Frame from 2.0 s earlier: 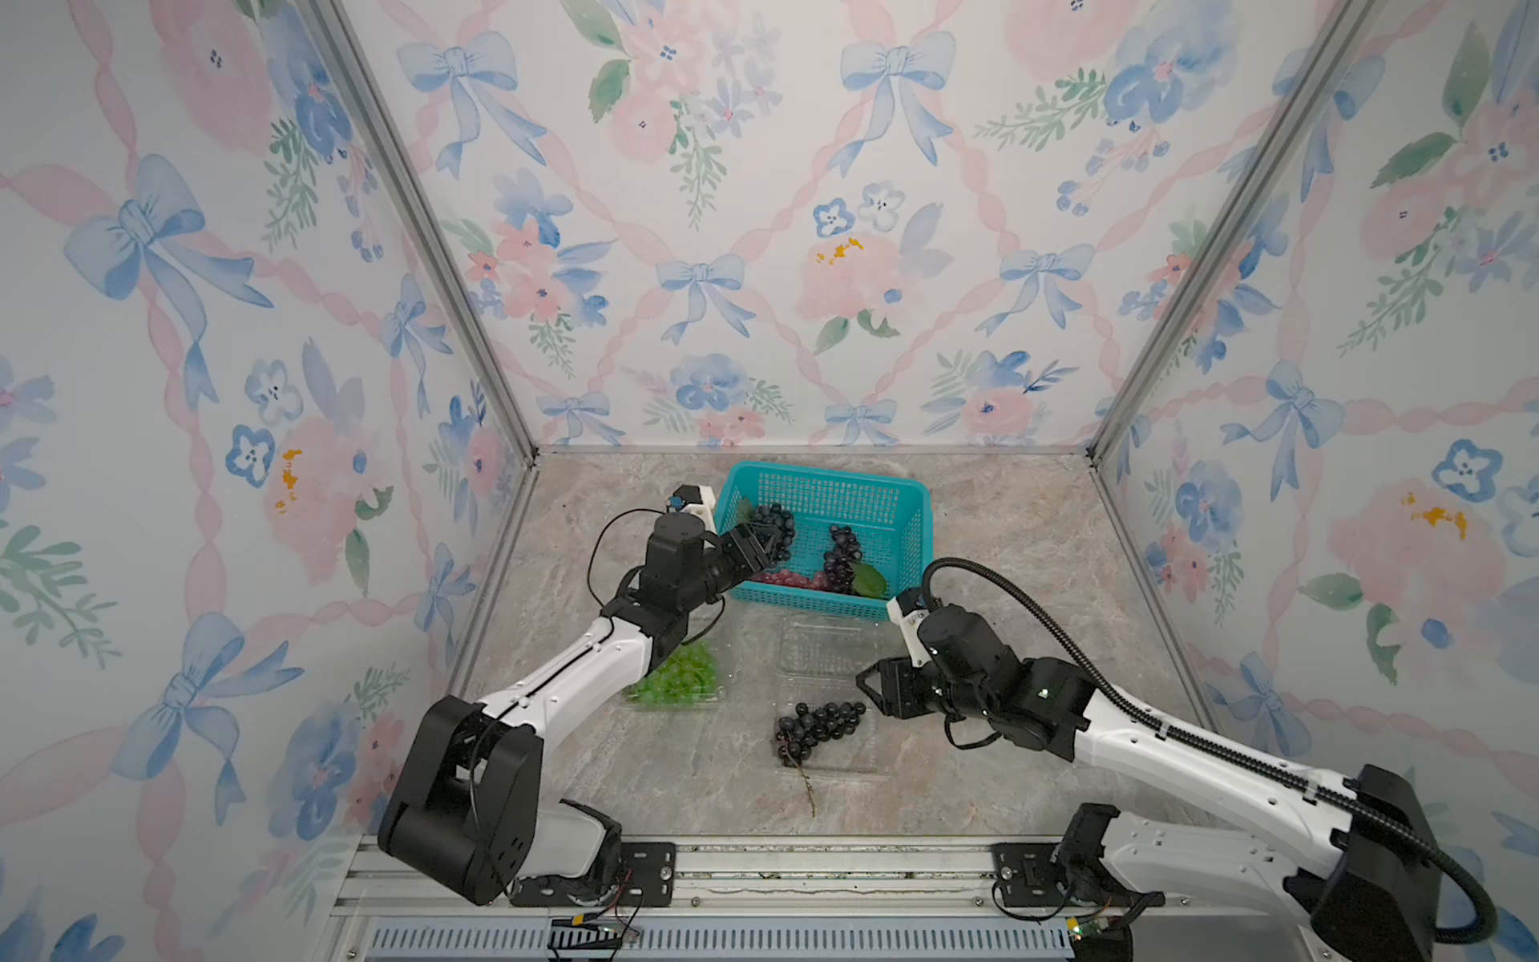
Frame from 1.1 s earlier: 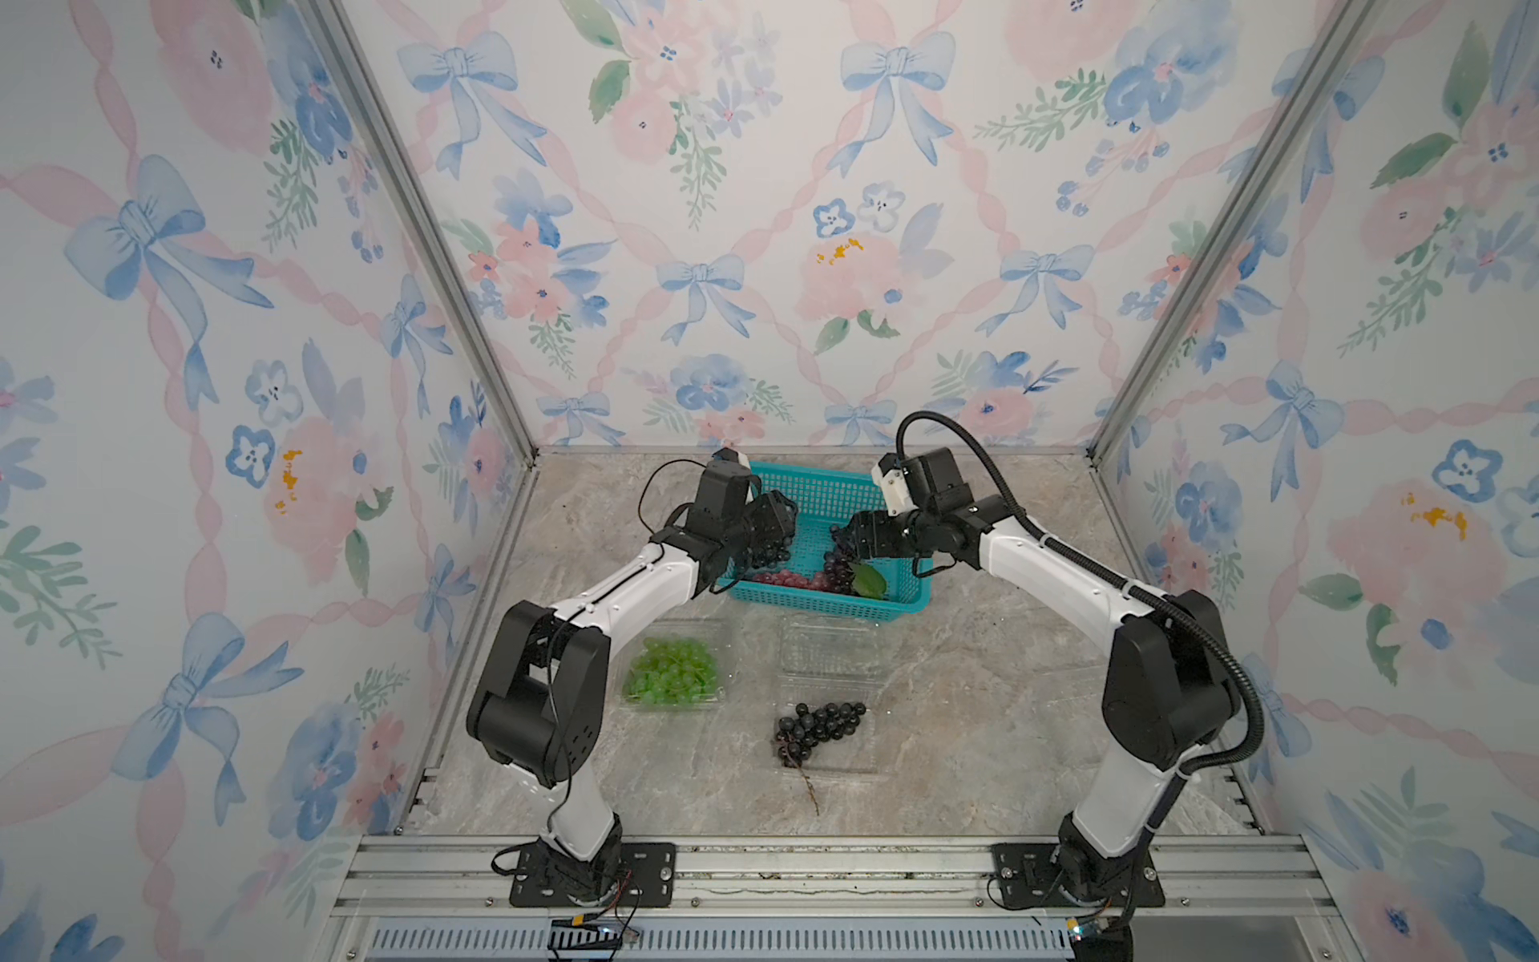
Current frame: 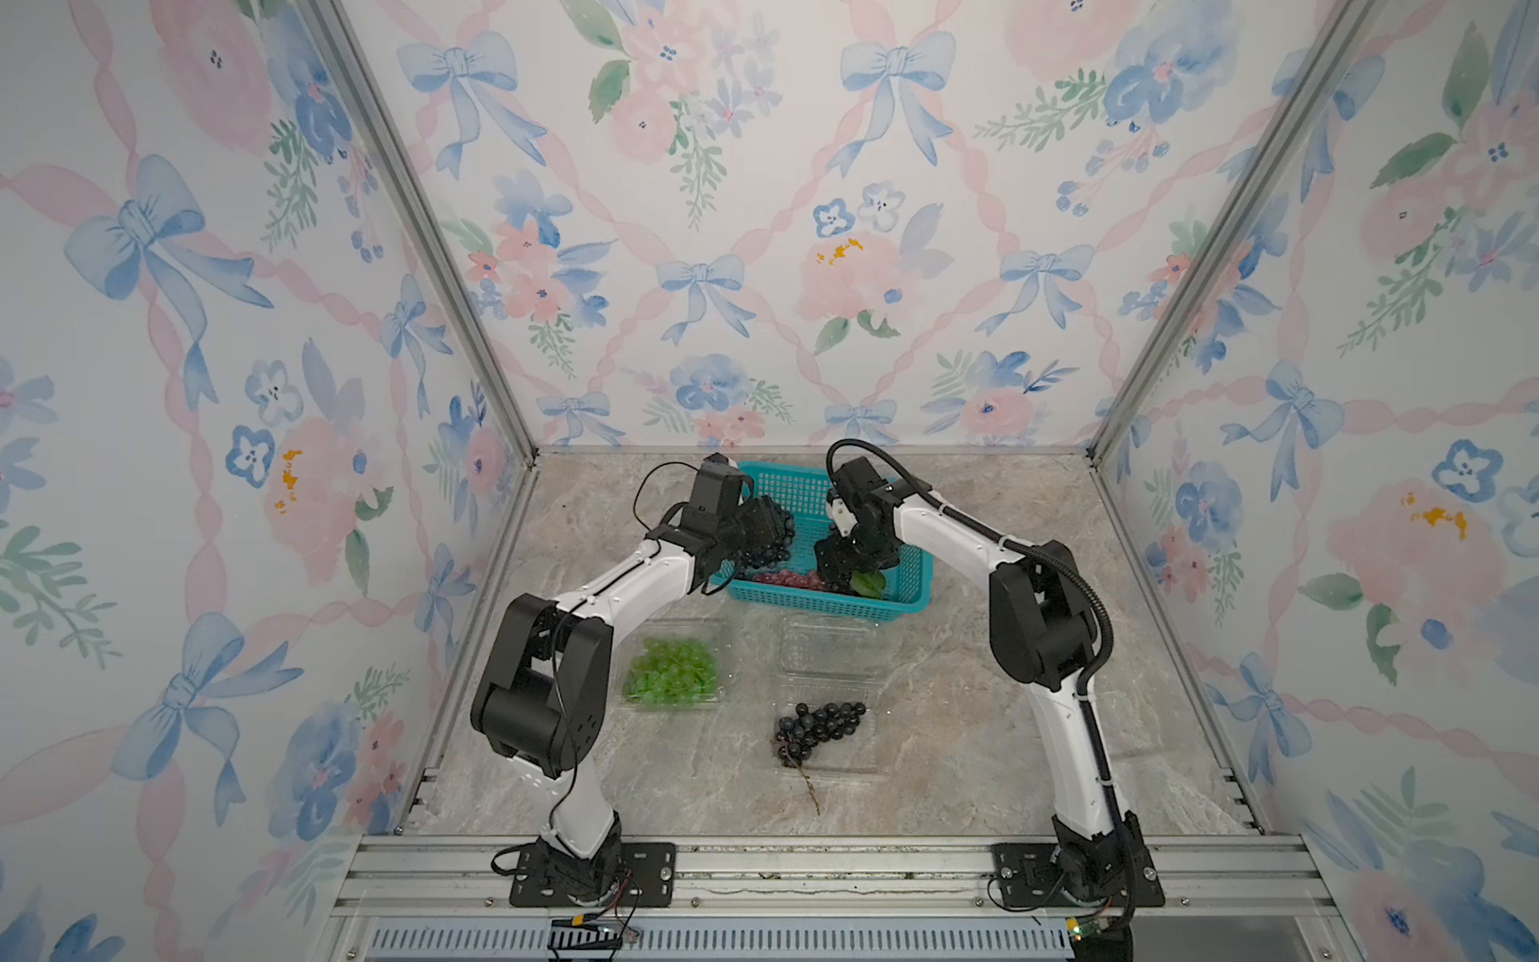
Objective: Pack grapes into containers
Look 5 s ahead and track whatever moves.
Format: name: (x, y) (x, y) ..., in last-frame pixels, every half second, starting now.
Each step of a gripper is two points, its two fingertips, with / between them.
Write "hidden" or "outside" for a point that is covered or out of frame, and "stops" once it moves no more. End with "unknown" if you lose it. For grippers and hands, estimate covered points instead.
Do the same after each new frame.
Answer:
purple grape bunch with leaf: (849, 565) (852, 564) (855, 566) (855, 579) (845, 647) (835, 715) stops
robot's left gripper: (754, 526)/(783, 514) (750, 523)/(780, 510) (748, 518)/(777, 505) (732, 515)/(760, 499) (730, 502)/(759, 486) (744, 520)/(773, 505) (742, 525)/(772, 510) (741, 525)/(768, 512) (734, 570)/(759, 558) (756, 621)/(771, 615) (781, 671)/(794, 668)
robot's right gripper: (820, 575)/(862, 565) (839, 569)/(844, 568) (850, 533)/(853, 532) (845, 570)/(848, 568) (841, 670)/(844, 668) (832, 705)/(837, 700) (816, 728)/(842, 708) (808, 733)/(841, 712) (799, 737)/(840, 718) (795, 722)/(838, 717) (804, 704)/(844, 712)

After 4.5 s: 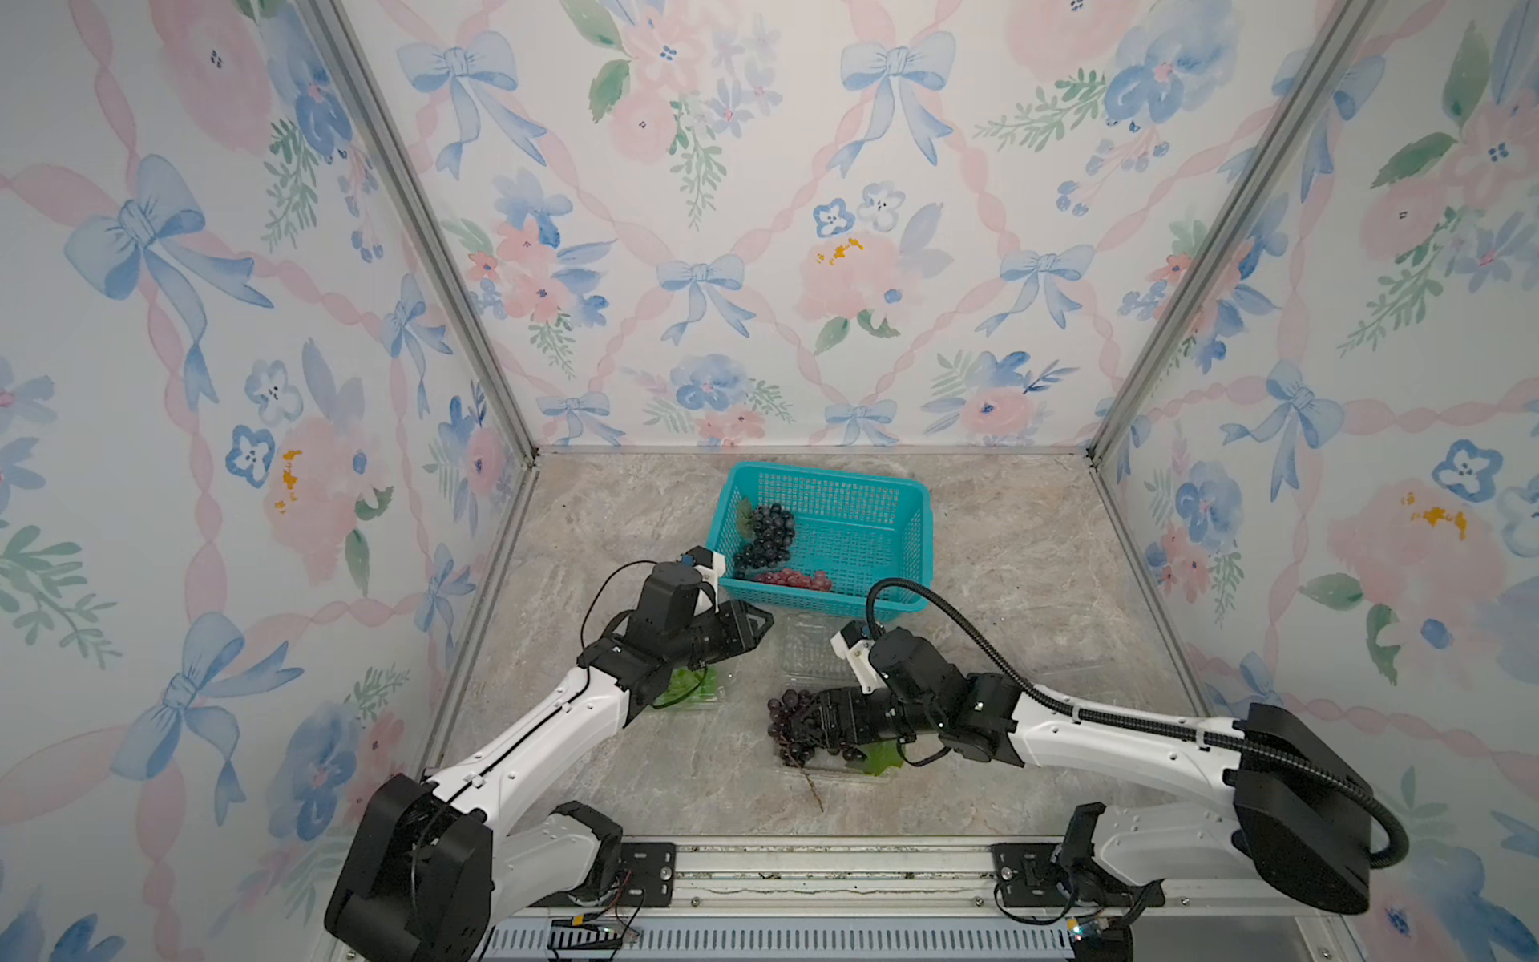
purple grape bunch with leaf: (832, 726) (837, 726) (839, 726) (841, 725) (845, 722) (852, 719) (859, 715) stops
clear plastic clamshell container: (830, 697) (830, 697) (832, 697) (832, 697) (835, 698) (844, 700) (852, 702) (857, 705) stops
robot's left gripper: (758, 625)/(772, 619) (784, 674)/(796, 672) (805, 721)/(819, 720) (803, 714)/(820, 713) (804, 711)/(823, 709) (814, 728)/(834, 728) (813, 732)/(833, 733) (809, 729)/(827, 730) (810, 699)/(828, 698) (825, 698)/(845, 697) (844, 711)/(868, 710)
robot's right gripper: (795, 721)/(838, 717) (804, 703)/(845, 712) (807, 690)/(845, 706) (807, 686)/(843, 706) (810, 683)/(838, 707) (811, 681)/(836, 707) (832, 683)/(875, 700) (826, 707)/(882, 706) (822, 711)/(884, 695) (821, 724)/(883, 705) (819, 739)/(879, 722)

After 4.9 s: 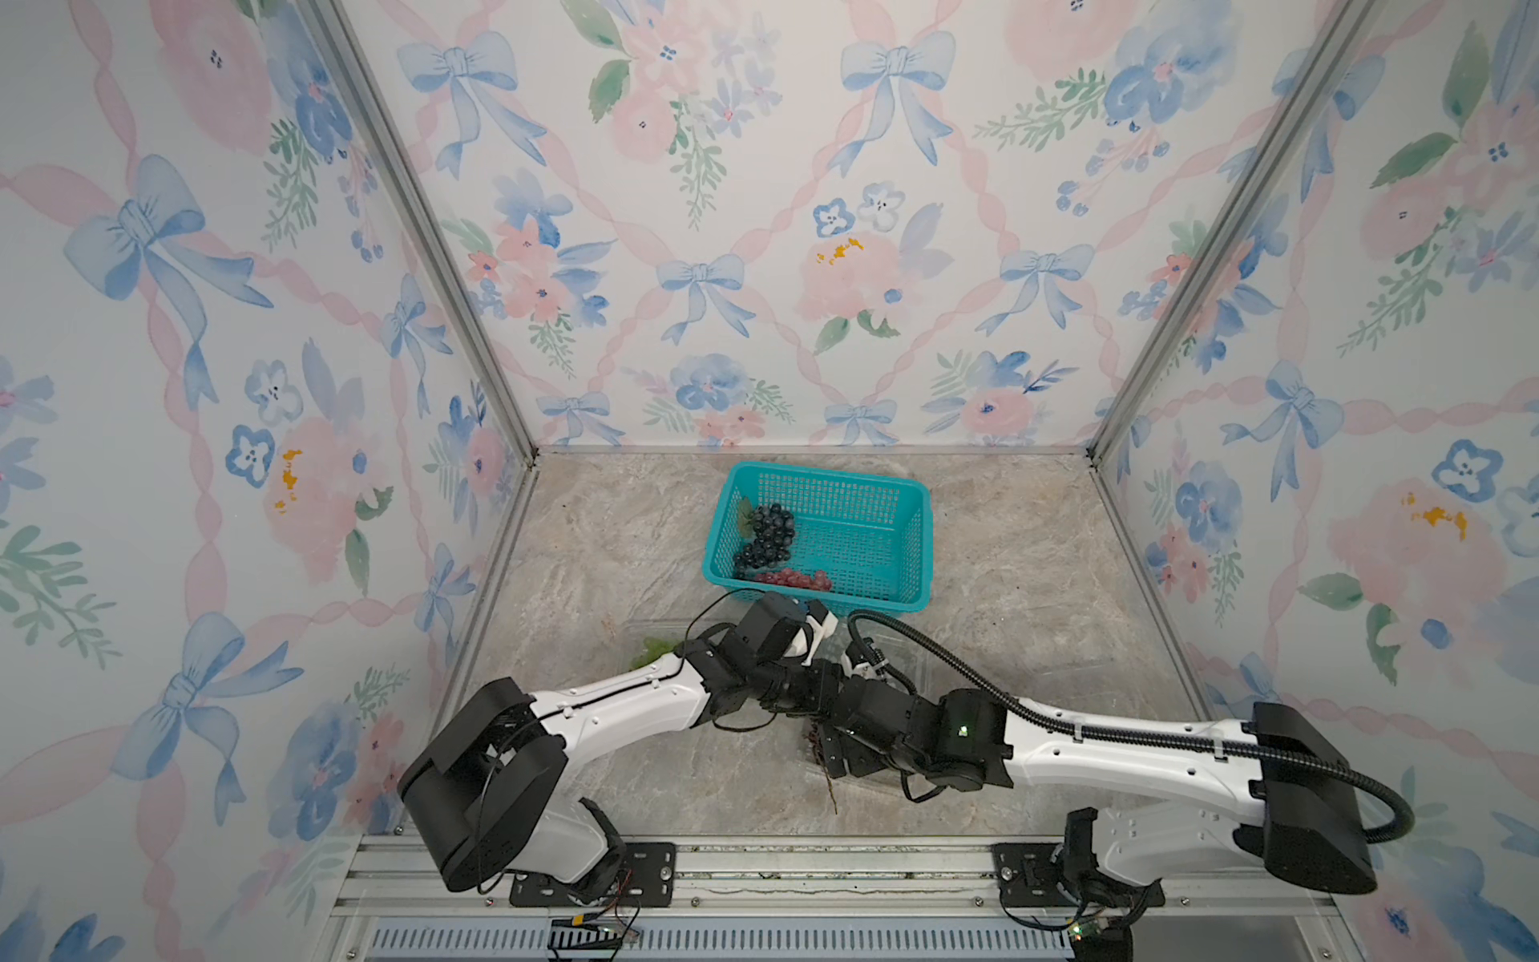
purple grape bunch with leaf: (868, 721) (870, 724) (875, 726) (885, 726) (894, 726) (910, 697) (884, 578) (844, 545) (842, 527) (842, 532) (840, 542)
robot's left gripper: (841, 706)/(866, 705) (848, 720)/(871, 719) (850, 728)/(872, 728) (849, 731)/(870, 731) (860, 676)/(881, 673) (831, 607)/(851, 601) (809, 586)/(830, 579) (788, 570)/(824, 567) (789, 555)/(836, 562) (785, 536)/(838, 549) (818, 543)/(819, 543)
robot's right gripper: (820, 737)/(880, 719) (821, 734)/(880, 720) (825, 723)/(884, 711) (843, 709)/(902, 699) (855, 698)/(913, 690) (876, 661)/(928, 663) (863, 522)/(902, 541) (823, 490)/(845, 524) (828, 463)/(838, 501) (829, 465)/(835, 505) (827, 481)/(838, 520)

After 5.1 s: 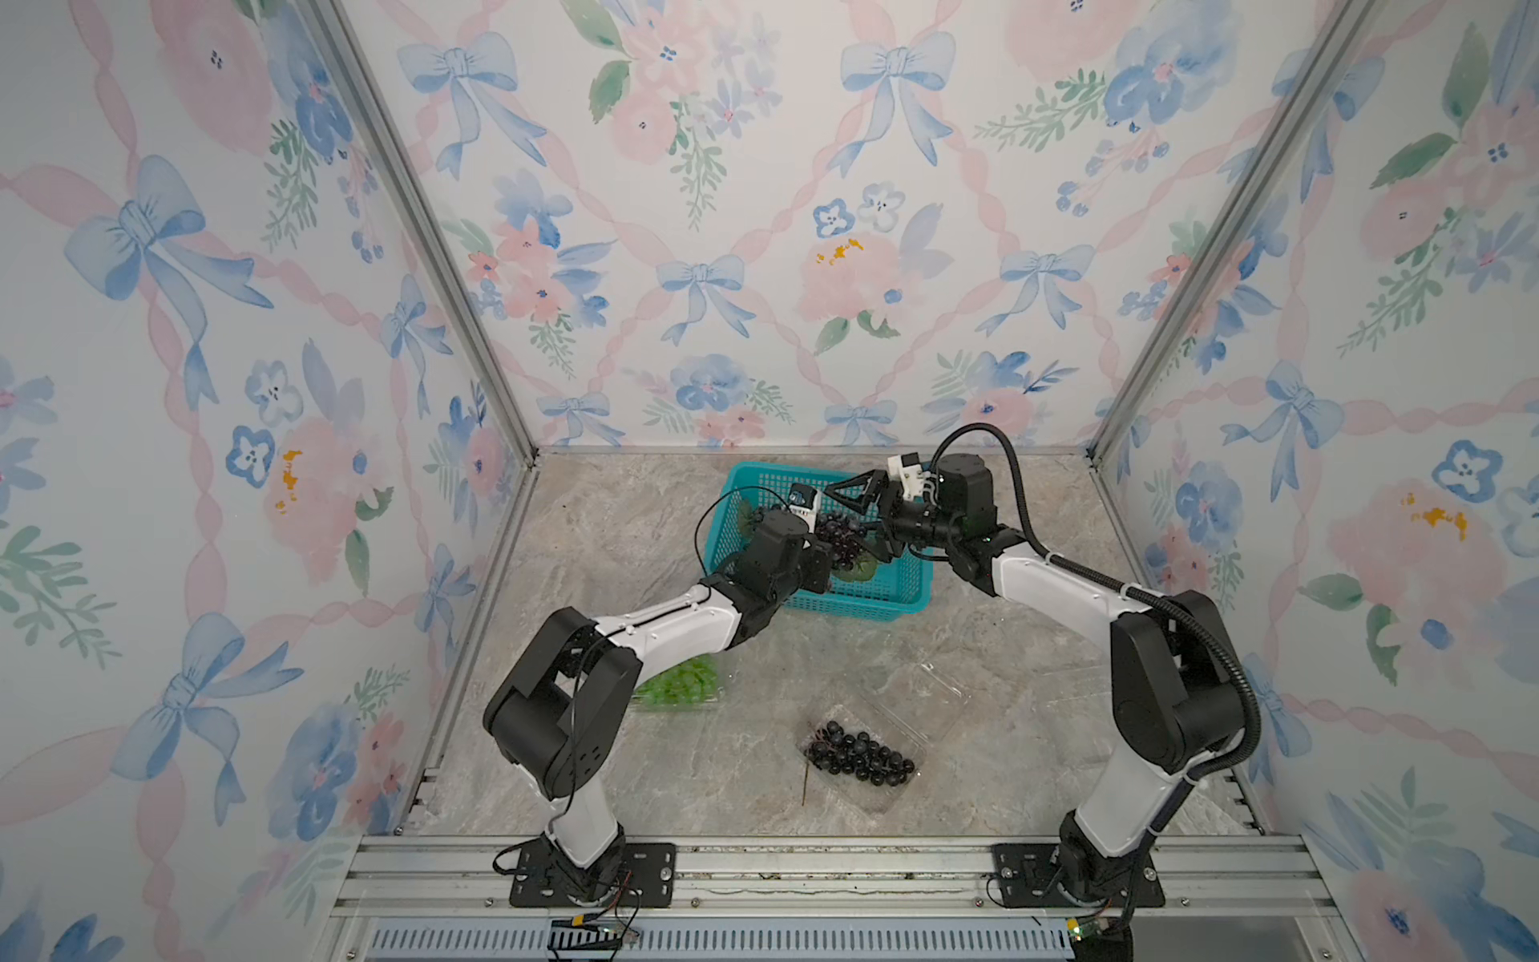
purple grape bunch with leaf: (839, 544) (813, 524) (807, 531) (826, 561) (855, 647) (878, 767) (868, 762) (861, 755) stops
robot's left gripper: (821, 542)/(822, 542) (812, 523)/(813, 523) (810, 518)/(811, 518) (818, 531)/(818, 531) (855, 662)/(855, 662) (865, 755)/(865, 756) (862, 763)/(866, 765) (859, 691)/(882, 700) (815, 682)/(839, 686) (803, 667)/(828, 668) (800, 659)/(825, 660)
robot's right gripper: (826, 491)/(842, 527) (829, 519)/(859, 548) (838, 525)/(870, 554) (873, 515)/(905, 542) (899, 551)/(935, 574) (896, 605)/(937, 620) (897, 612)/(939, 626) (898, 619)/(941, 633) (907, 730)/(948, 738) (915, 743)/(933, 750) (895, 703)/(917, 708)

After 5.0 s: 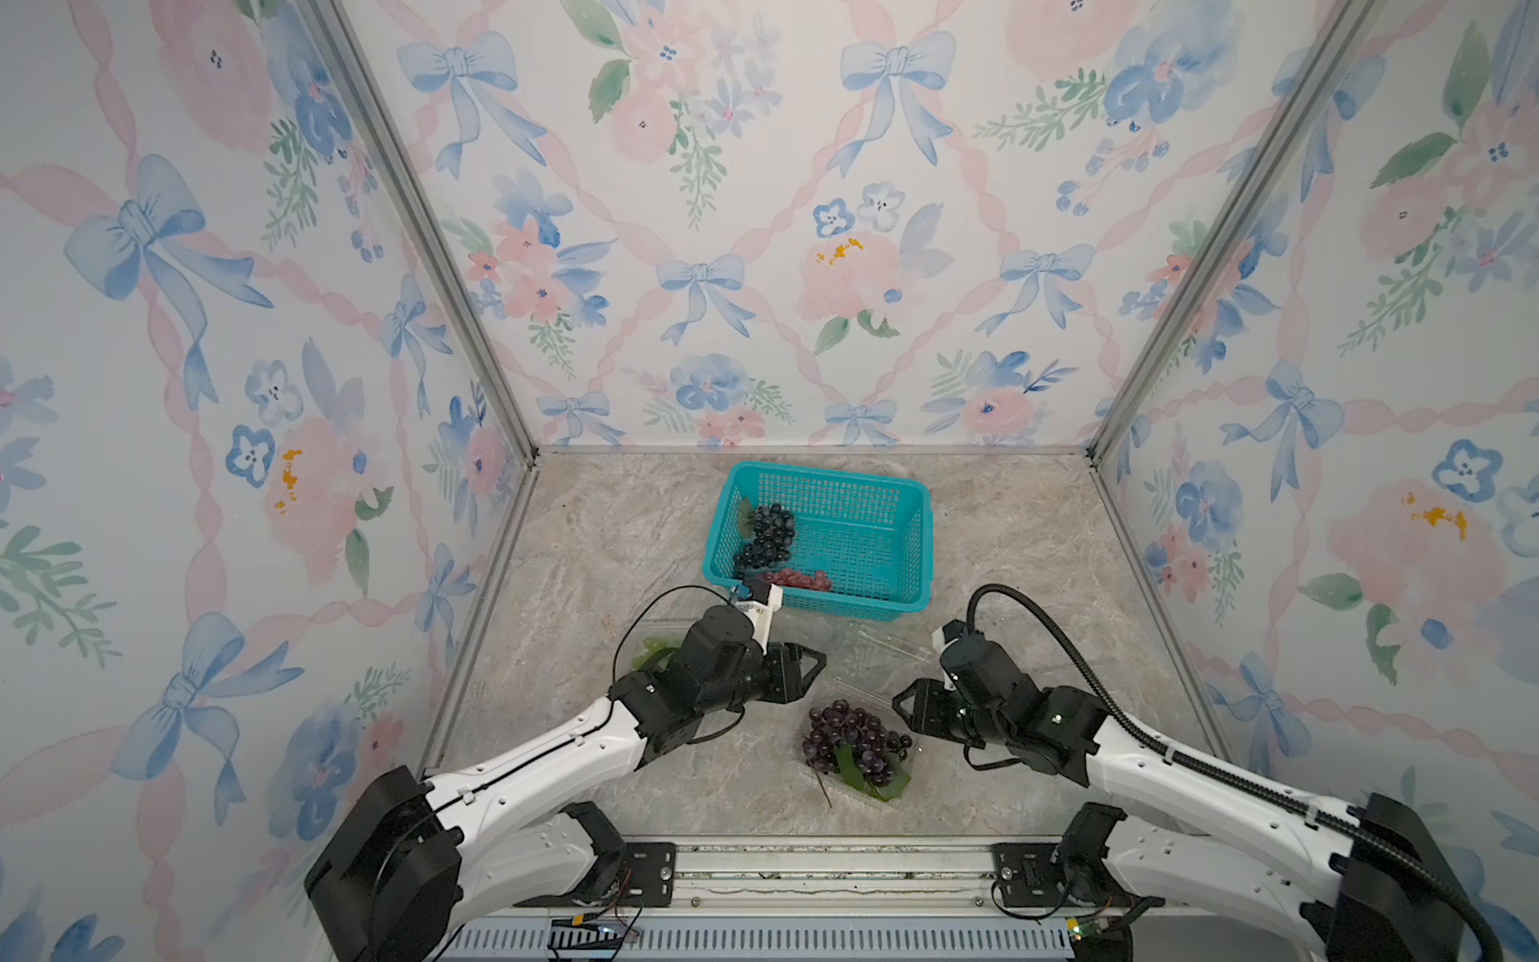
clear plastic clamshell container: (870, 712) (870, 712) (870, 712) (861, 709) (845, 703) (842, 700) (842, 699) (843, 699) (848, 707) (854, 715) (860, 721)
robot's left gripper: (800, 659)/(825, 660) (793, 663)/(818, 663) (798, 719)/(821, 719) (795, 744)/(818, 742) (791, 748)/(813, 743) (774, 706)/(797, 698) (778, 676)/(803, 668) (788, 665)/(813, 660) (800, 671)/(825, 667) (802, 665)/(827, 662) (804, 656)/(829, 653)
robot's right gripper: (895, 703)/(917, 708) (896, 679)/(934, 685) (910, 713)/(949, 726) (884, 697)/(919, 711) (852, 669)/(887, 681) (882, 665)/(920, 677) (865, 657)/(899, 673) (850, 645)/(879, 658) (846, 654)/(879, 663) (852, 661)/(888, 669) (861, 655)/(899, 661)

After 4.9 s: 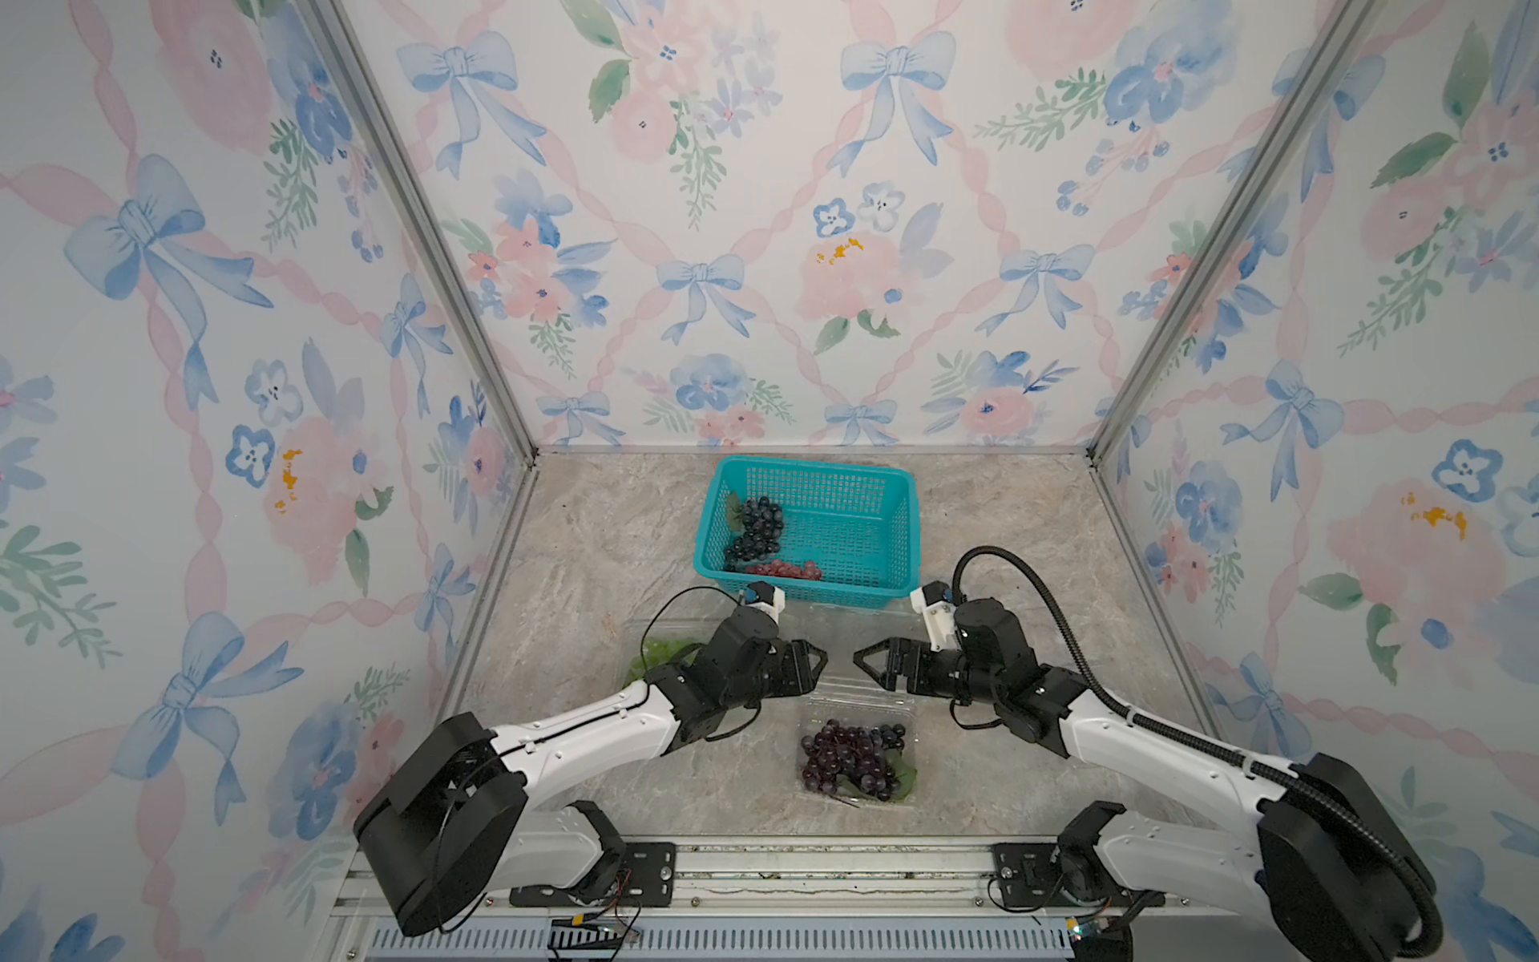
clear plastic clamshell container: (858, 721) (866, 719) (870, 717) (868, 729) (862, 745) stops
robot's left gripper: (801, 660)/(826, 658) (826, 614)/(851, 611) (818, 593)/(844, 590) (802, 588)/(827, 585) (783, 643)/(808, 641) (777, 674)/(800, 672) (786, 727)/(807, 728) (772, 755)/(791, 754) (775, 774)/(789, 772) (784, 770)/(796, 768) (788, 776)/(798, 772)
robot's right gripper: (856, 659)/(894, 665) (873, 639)/(910, 644) (877, 641)/(912, 640) (862, 688)/(893, 673) (846, 741)/(880, 714) (848, 755)/(881, 732) (847, 758)/(881, 734) (844, 758)/(880, 735) (836, 754)/(873, 733) (820, 753)/(856, 733) (820, 752)/(856, 734)

